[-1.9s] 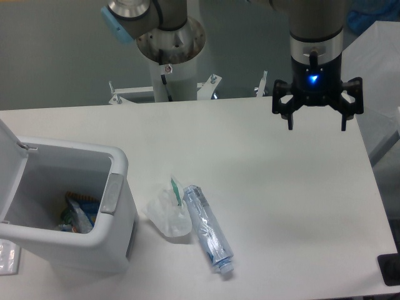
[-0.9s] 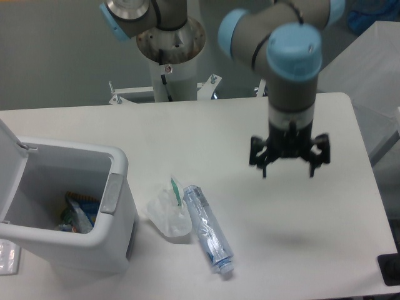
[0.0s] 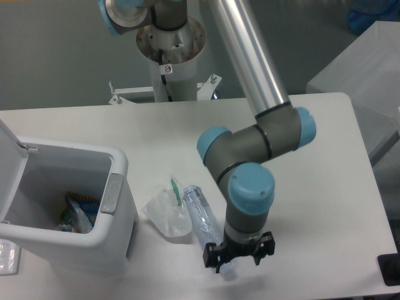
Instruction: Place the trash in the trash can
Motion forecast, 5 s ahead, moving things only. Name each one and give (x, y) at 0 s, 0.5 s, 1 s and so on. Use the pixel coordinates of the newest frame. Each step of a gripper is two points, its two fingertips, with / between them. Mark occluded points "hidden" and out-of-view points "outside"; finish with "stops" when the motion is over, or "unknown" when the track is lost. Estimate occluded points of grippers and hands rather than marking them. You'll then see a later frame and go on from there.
clear plastic bottle: (209, 229) (209, 229) (209, 229) (209, 229) (210, 228) (217, 226) (224, 223) (227, 219) (216, 208) (163, 185) (89, 173)
gripper: (255, 265)/(218, 272) (242, 273)/(207, 281) (239, 275)/(210, 282) (242, 272)/(216, 279) (239, 274)/(220, 279) (235, 274)/(223, 278) (237, 276)/(225, 280) (266, 272)/(254, 274) (266, 258)/(251, 261) (194, 228)/(175, 228) (91, 213)/(70, 211)

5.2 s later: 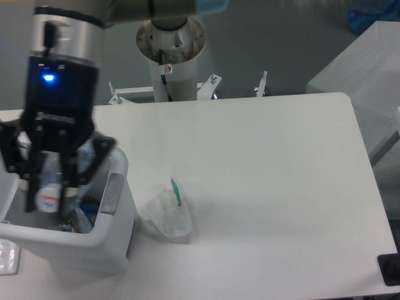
clear plastic bottle: (65, 172) (48, 184) (55, 195) (92, 204) (97, 206) stops
white plastic bag with green strip: (169, 211) (169, 211) (169, 211) (169, 211) (169, 211) (169, 211) (169, 211) (177, 217) (196, 229) (216, 242) (229, 243)
gripper: (56, 213)/(36, 210) (10, 233)/outside (32, 244)/outside (118, 219)/(56, 213) (240, 189)/(199, 189) (236, 189)/(201, 184) (208, 193)/(175, 186) (192, 196)/(169, 191) (186, 195)/(183, 194) (221, 218)/(219, 218) (247, 228)/(244, 229)

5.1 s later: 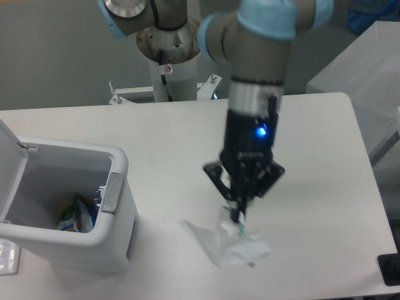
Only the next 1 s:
white plastic bag with green strip: (230, 242) (126, 205) (38, 186)
gripper: (242, 223)/(239, 224) (142, 178)/(138, 178) (73, 177)/(68, 176)

